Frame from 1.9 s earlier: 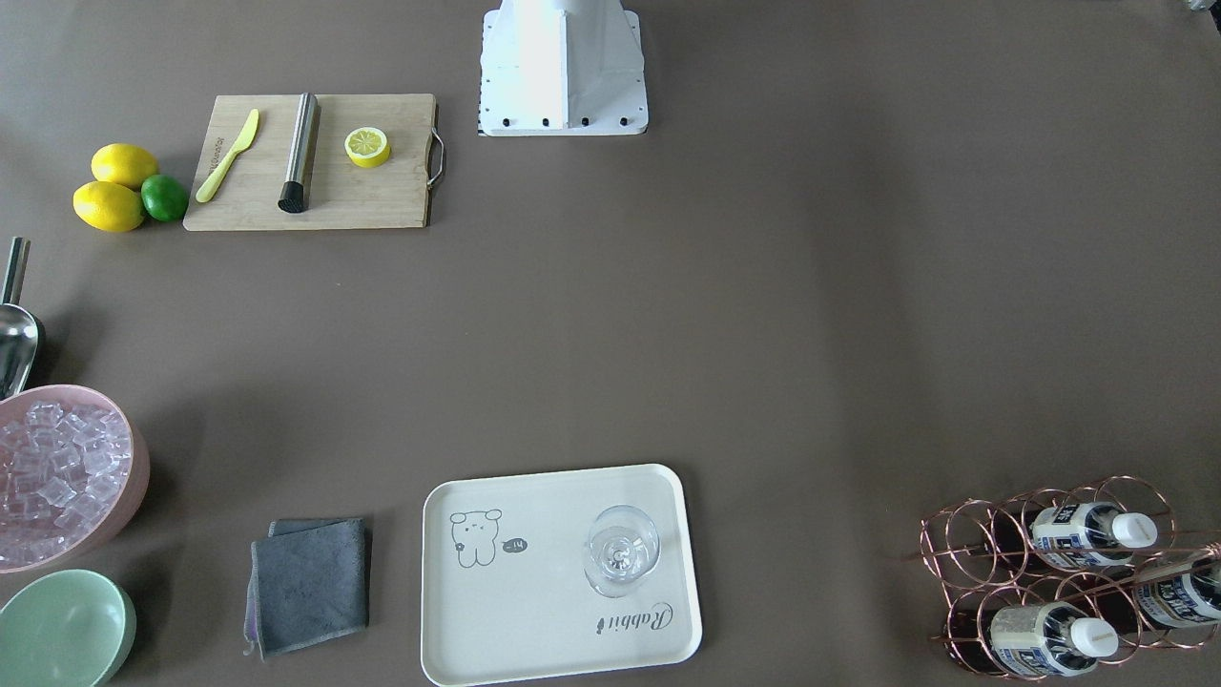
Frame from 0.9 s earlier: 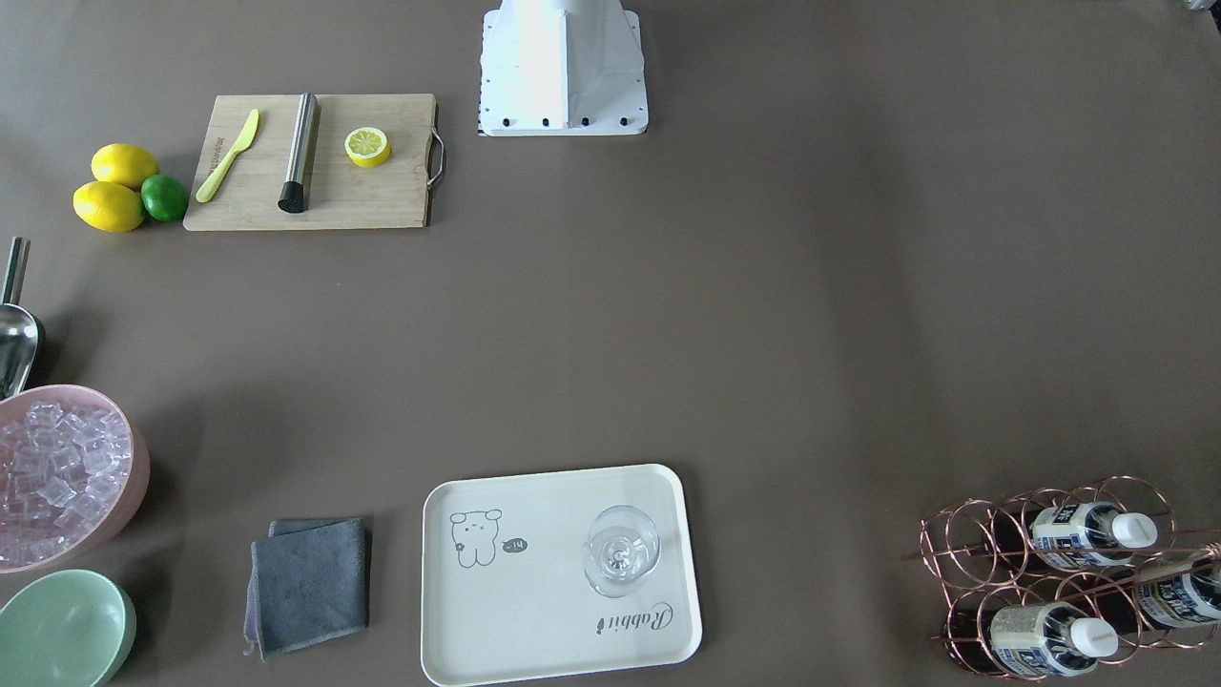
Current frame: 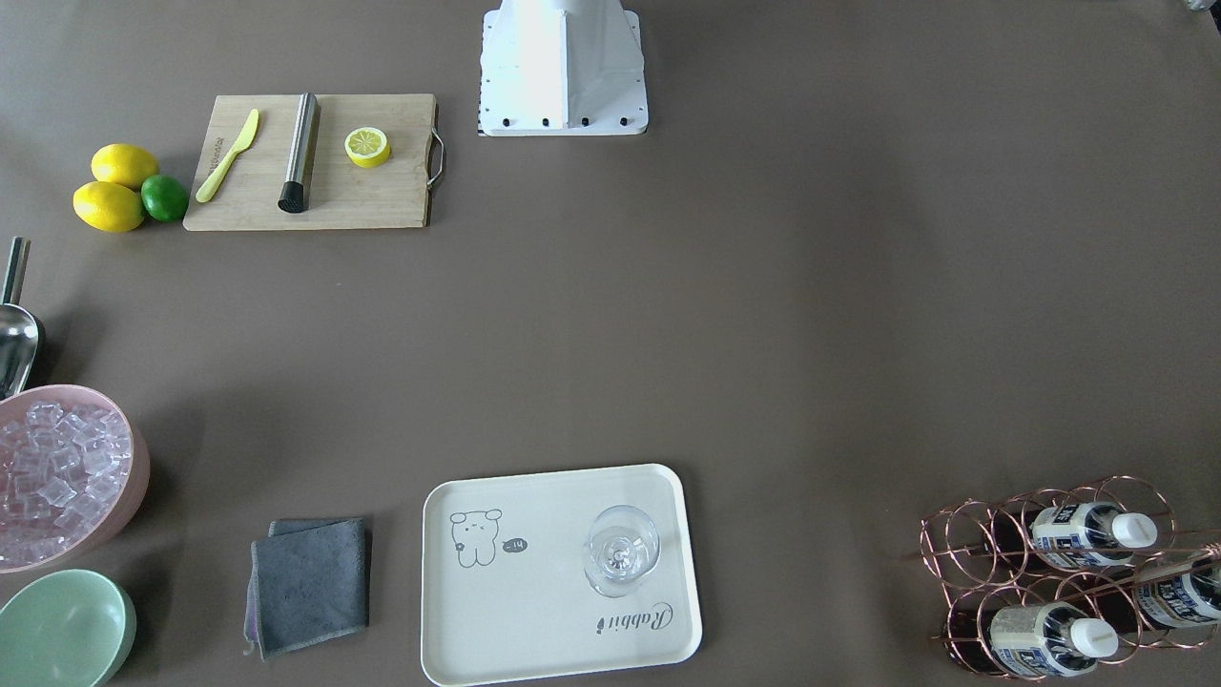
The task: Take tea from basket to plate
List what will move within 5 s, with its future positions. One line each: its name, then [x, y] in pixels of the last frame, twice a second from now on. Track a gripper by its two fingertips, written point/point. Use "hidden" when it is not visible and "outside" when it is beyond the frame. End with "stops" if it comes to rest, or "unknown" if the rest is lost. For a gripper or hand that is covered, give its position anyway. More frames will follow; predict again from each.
robot's left gripper: outside outside outside outside outside outside outside outside outside outside outside/[1206, 508]

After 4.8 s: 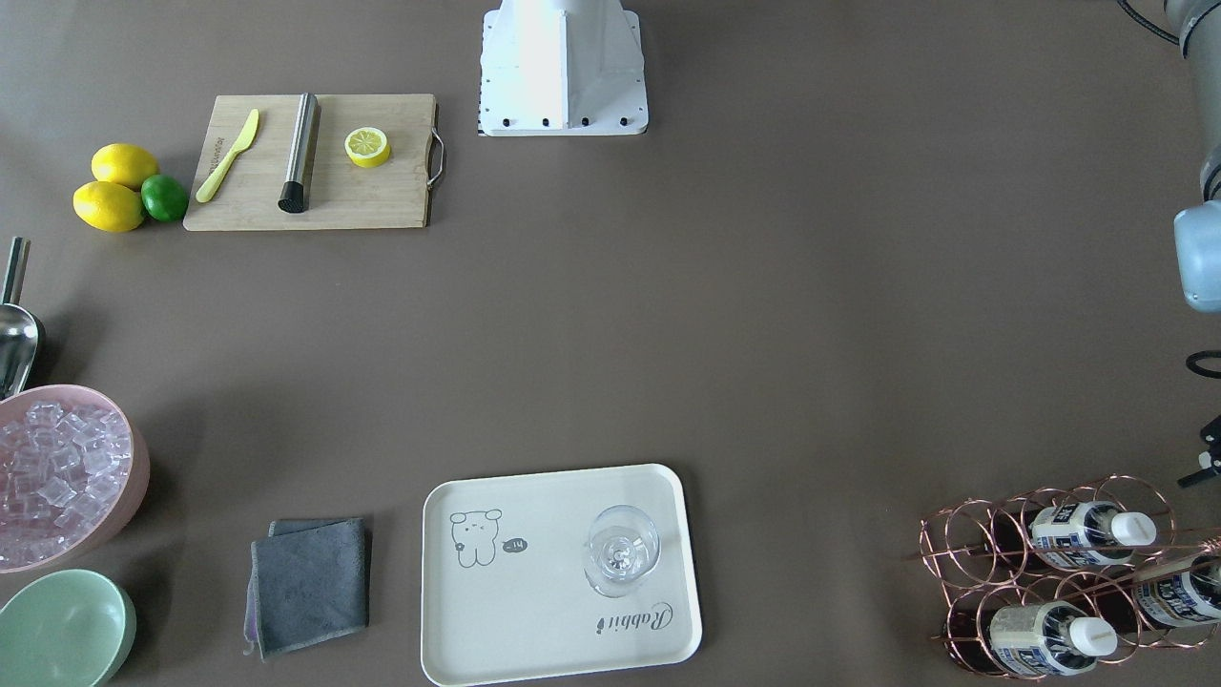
copper wire basket: [1076, 578] [1076, 549] [1076, 519] [1050, 441] [1020, 355] [990, 270] [854, 271] [712, 278] [607, 277] [595, 257] [584, 238]
tea bottle: [1030, 637] [1039, 607] [1048, 576] [1022, 499] [991, 415] [959, 331] [816, 322] [666, 318] [555, 309] [541, 291] [526, 272]
tea bottle: [1070, 536] [1081, 502] [1092, 468] [1062, 393] [1027, 311] [992, 230] [857, 229] [717, 232] [612, 230] [596, 214] [580, 197]
tea bottle: [1171, 595] [1181, 575] [1191, 554] [1166, 468] [1135, 373] [1104, 278] [960, 281] [810, 290] [697, 290] [681, 270] [665, 250]
robot's left gripper: outside/[1204, 496] outside outside outside outside [1169, 206]/[1147, 187] [883, 203]/[871, 183] [703, 193]/[695, 174] [633, 168]/[627, 148] [582, 151]/[577, 133] [564, 144]/[561, 126]

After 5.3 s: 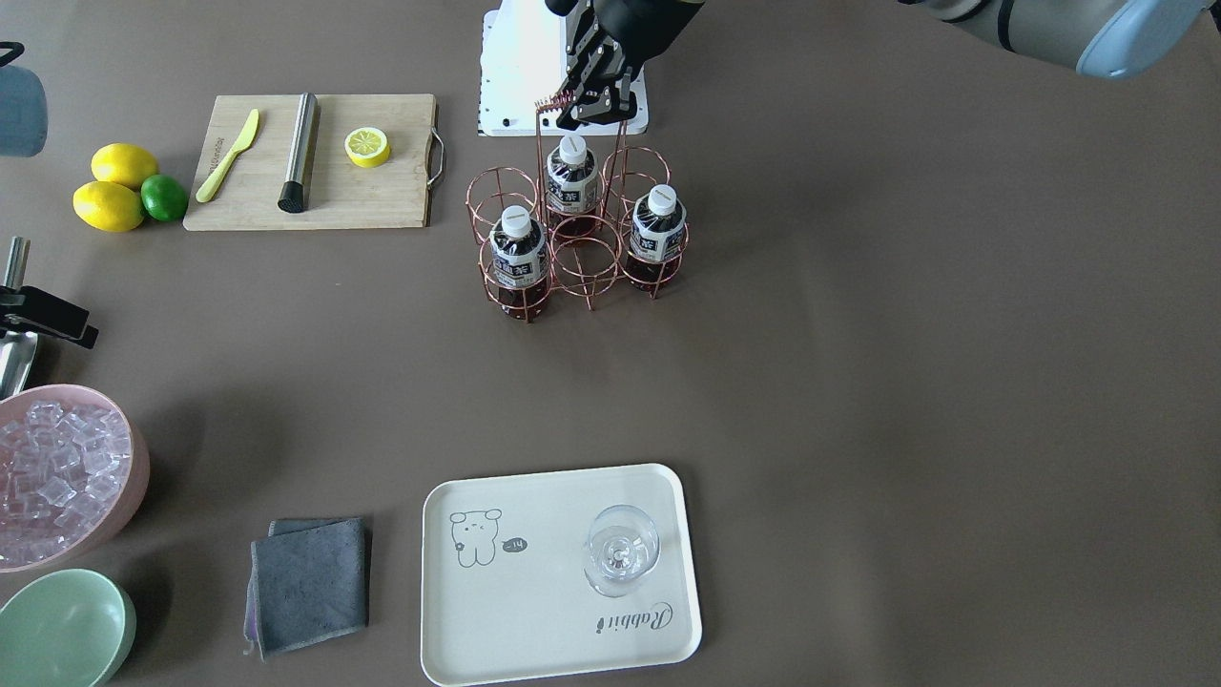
copper wire basket: [576, 225] [573, 225] [572, 225] [572, 225] [572, 225] [572, 225] [572, 226] [572, 227] [572, 229] [596, 226] [627, 221]
tea bottle: [517, 260] [511, 258] [509, 258] [509, 258] [509, 258] [509, 258] [494, 253] [471, 246] [448, 238] [432, 287] [417, 354]
tea bottle: [570, 187] [568, 187] [567, 186] [567, 185] [567, 185] [567, 185] [567, 186] [567, 187] [567, 189] [594, 186] [631, 183]
tea bottle: [654, 237] [650, 241] [649, 242] [649, 241] [649, 240] [649, 240] [649, 240] [650, 239] [650, 239] [678, 240] [715, 242]
robot's left gripper: [556, 141]/[553, 123] [555, 136]/[552, 118] [561, 141]/[558, 123] [563, 142]/[559, 123] [564, 143]/[561, 125] [564, 142]/[561, 124] [563, 141]/[560, 122] [563, 140]/[560, 122] [564, 140]/[560, 122] [574, 131]/[571, 113] [631, 117]/[626, 99]
robot's right gripper: [90, 340]/[9, 330] [225, 311]/[155, 300] [396, 276]/[328, 249] [506, 263]/[437, 230] [546, 247]/[482, 219] [555, 233]/[497, 209] [541, 226]/[511, 214] [525, 217]/[498, 205] [469, 174]/[440, 162] [364, 184]/[336, 176] [386, 279]/[357, 268]

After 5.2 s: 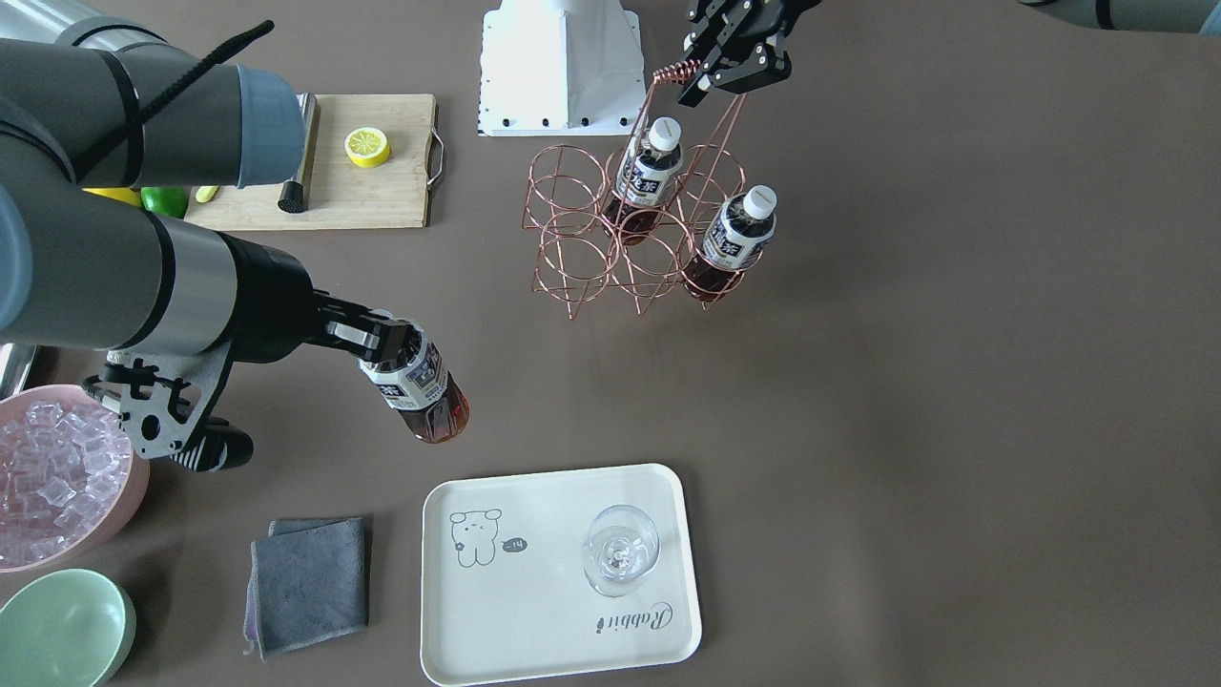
copper wire basket: [639, 219] [812, 298] [985, 376] [1105, 440] [1122, 476] [1131, 506] [1140, 536] [1126, 544] [1110, 547] [1096, 544] [1087, 542]
tea bottle: [412, 380] [424, 439] [437, 499] [450, 540] [467, 544] [472, 540] stops
tea bottle: [645, 181] [821, 254] [996, 326] [1122, 389] [1152, 432] [1165, 462] [1178, 493] [1157, 501] [1133, 504] [1114, 499] [1103, 498]
tea bottle: [729, 242] [907, 313] [1085, 384] [1203, 454] [1208, 519] [1210, 548] [1213, 577] [1207, 584] [1199, 588] [1187, 589] [1181, 590]
robot's left gripper: [674, 117]/[667, 98] [875, 174]/[861, 154] [1154, 280]/[1130, 261] outside outside outside outside outside outside outside outside
robot's right gripper: [407, 333]/[377, 321] [417, 432]/[386, 422] [432, 478]/[399, 472] [451, 501]/[417, 497] [467, 507]/[433, 506] [479, 506]/[425, 507] [452, 477]/[355, 483] [269, 374]/[174, 389] [87, 309]/outside outside outside

